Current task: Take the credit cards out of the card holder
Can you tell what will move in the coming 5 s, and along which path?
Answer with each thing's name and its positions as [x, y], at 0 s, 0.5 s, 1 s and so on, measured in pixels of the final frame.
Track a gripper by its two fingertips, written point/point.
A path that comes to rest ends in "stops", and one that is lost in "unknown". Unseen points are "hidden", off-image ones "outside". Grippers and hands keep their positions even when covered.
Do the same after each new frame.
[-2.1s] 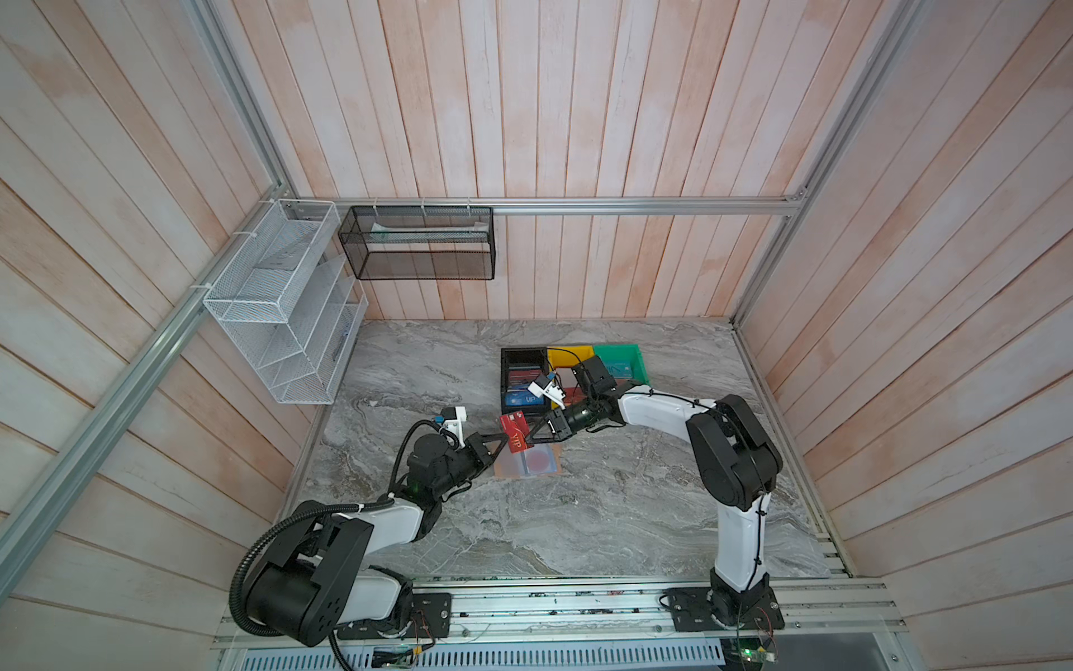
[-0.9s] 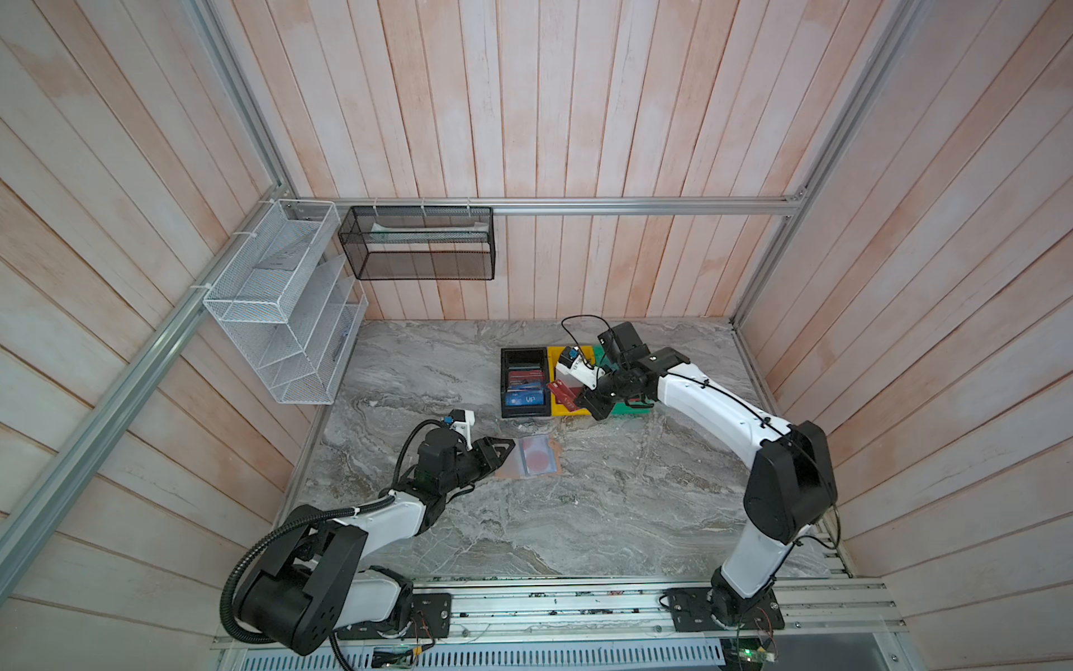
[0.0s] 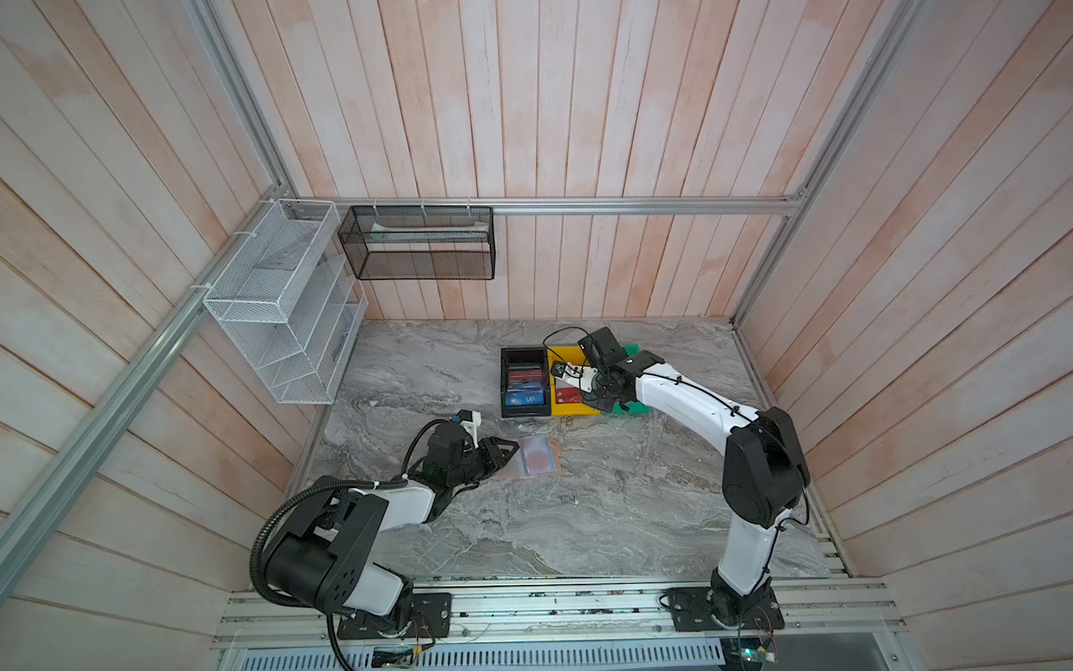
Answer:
robot's left gripper: [510, 452]/[518, 446] [513, 453]/[520, 447] [513, 453]/[521, 447] [510, 451]/[517, 445] [510, 451]/[517, 444] [508, 449]/[515, 443] [507, 450]/[513, 445] [498, 461]/[505, 455] stops
robot's right gripper: [593, 390]/[594, 389] [590, 395]/[590, 395] [587, 403]/[587, 402] [584, 399]/[584, 398] [583, 403]/[584, 399] [574, 372]/[576, 364] [572, 393]/[575, 388] [544, 448]/[545, 446] [541, 453]/[542, 452] [549, 448]/[550, 448] [556, 446]/[557, 446]

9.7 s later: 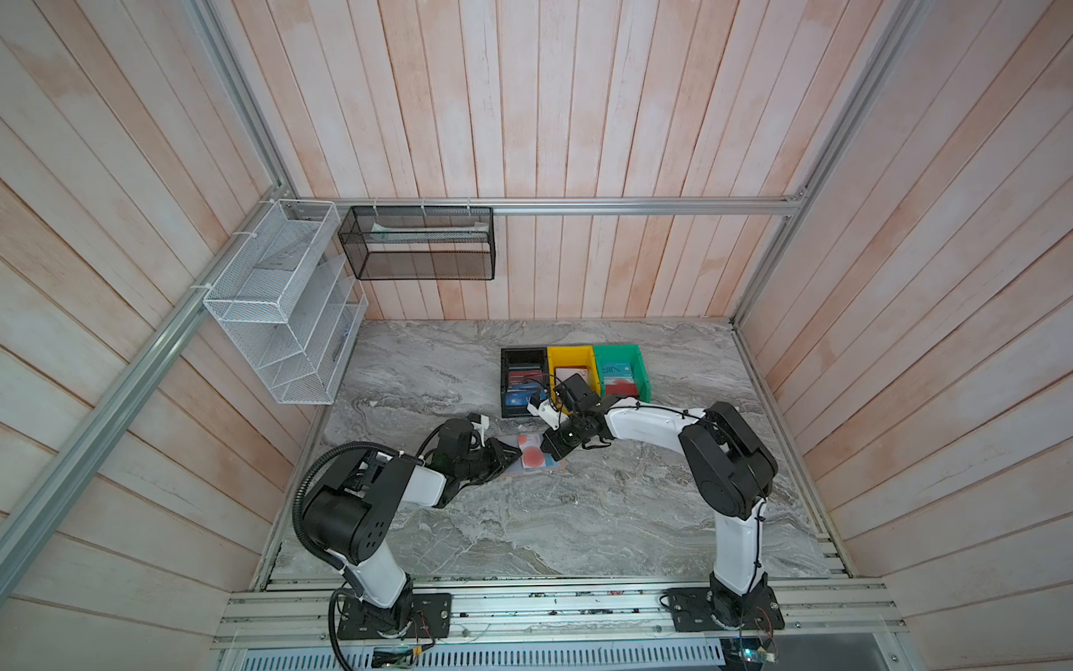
robot's left gripper: [518, 456]/[521, 453] [520, 454]/[522, 452] [523, 450]/[524, 449] [523, 451]/[523, 451] [516, 460]/[516, 460] [503, 456]/[503, 456] [500, 445]/[500, 445] [509, 441]/[509, 441] [510, 440]/[510, 440] [511, 448]/[511, 448] [518, 459]/[518, 459]

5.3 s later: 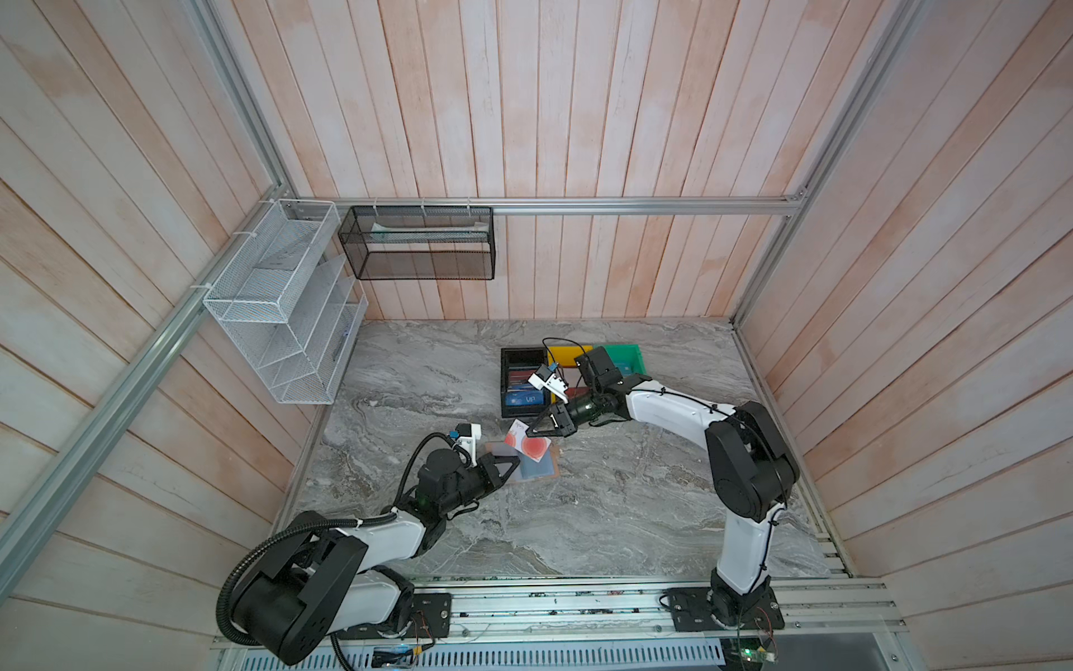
white card with red circles: [528, 441] [609, 391] [624, 381] [635, 374] [626, 383] stops
robot's right gripper: [528, 433]/[528, 433] [606, 386]/[607, 386] [639, 377]/[640, 377] [636, 369]/[636, 368] [625, 382]/[625, 382] [622, 384]/[622, 384] [620, 386]/[620, 386] [620, 389]/[620, 388] [619, 390]/[619, 389] [619, 386]/[620, 379] [624, 362]/[626, 355]

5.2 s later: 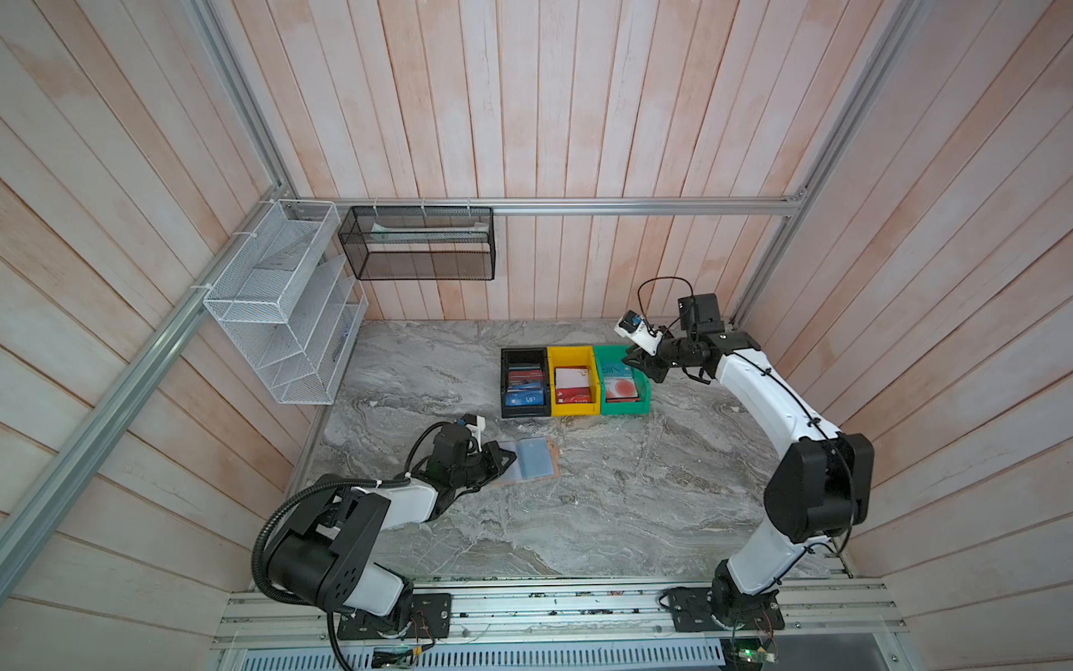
robot's right gripper: [622, 361]/[626, 354] [544, 437]/[544, 437] [535, 454]/[536, 454] stops

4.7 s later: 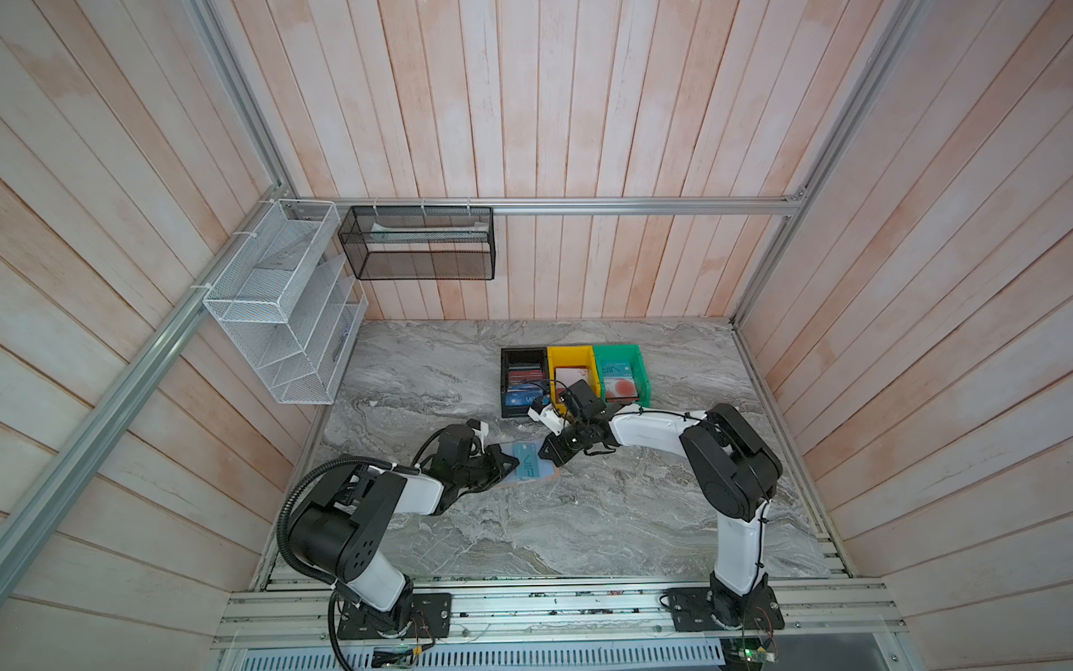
teal credit card: [525, 461] [516, 465] [504, 469] [495, 474] [490, 475] [491, 455] [525, 436] [555, 426] [570, 426] stops
pink card holder with clear sleeves: [520, 461] [519, 464] [517, 469] [507, 474] [502, 479] [493, 481] stops
robot's left gripper: [518, 463]/[518, 463] [507, 465]/[507, 465] [499, 470]/[499, 470] [491, 473]/[491, 473] [482, 479]/[482, 479] [481, 465]/[481, 465] [519, 435]/[519, 435] [545, 426]/[545, 426] [561, 429]/[561, 429] stops
robot's right gripper: [540, 456]/[541, 456] [540, 457]/[540, 457] [542, 459]/[542, 459] [560, 408]/[560, 407] [563, 412]/[564, 412] [576, 420]/[576, 420] [590, 425]/[591, 425] [586, 435]/[587, 435] [579, 430]/[579, 431] stops

